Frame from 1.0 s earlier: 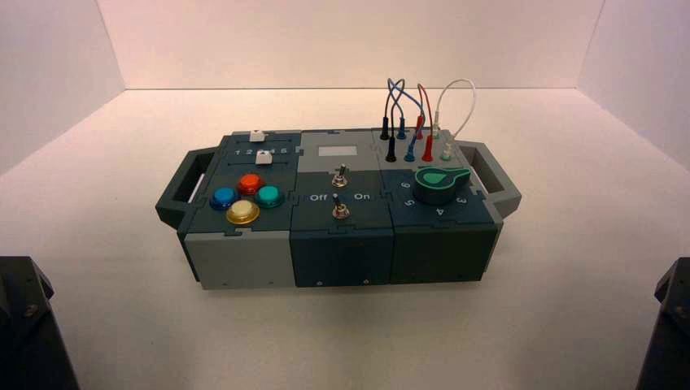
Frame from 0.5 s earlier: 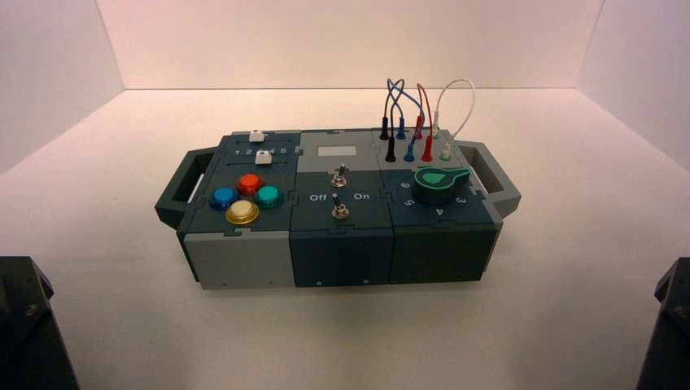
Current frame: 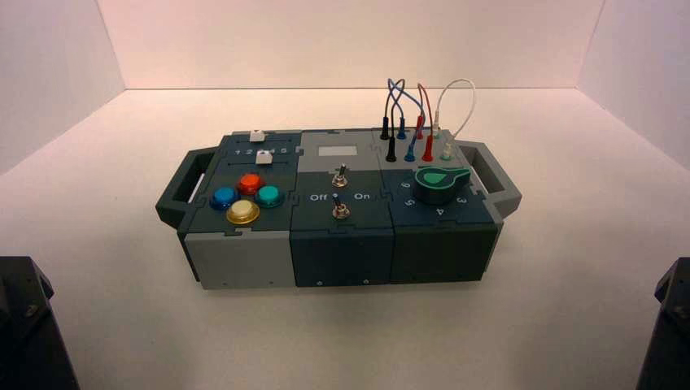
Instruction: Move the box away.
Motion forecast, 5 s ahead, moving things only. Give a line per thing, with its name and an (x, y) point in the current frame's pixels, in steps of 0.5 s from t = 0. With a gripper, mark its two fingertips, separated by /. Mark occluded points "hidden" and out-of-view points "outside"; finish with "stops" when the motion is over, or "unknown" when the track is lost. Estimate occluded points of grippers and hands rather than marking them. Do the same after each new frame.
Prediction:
gray control box: (340, 205) (340, 205) (340, 205) (340, 205) (340, 205) (340, 205) (340, 205) (338, 197) (337, 179) (337, 163) (337, 148)
robot's left gripper: outside outside (159, 79)/(159, 78) (175, 148)/(176, 148) (212, 215)/(213, 215) (238, 244)/(239, 244) (247, 255)/(247, 255) (252, 247)/(253, 247) (252, 237)/(252, 237) (263, 199)/(263, 199) (263, 159)/(263, 159)
robot's right gripper: outside outside (485, 106)/(485, 106) (451, 187)/(451, 187) (466, 221)/(466, 221) (474, 250)/(474, 250) (453, 251)/(453, 251) (438, 261)/(438, 261) (420, 247)/(420, 247) (423, 215)/(423, 215) (420, 204)/(420, 204)

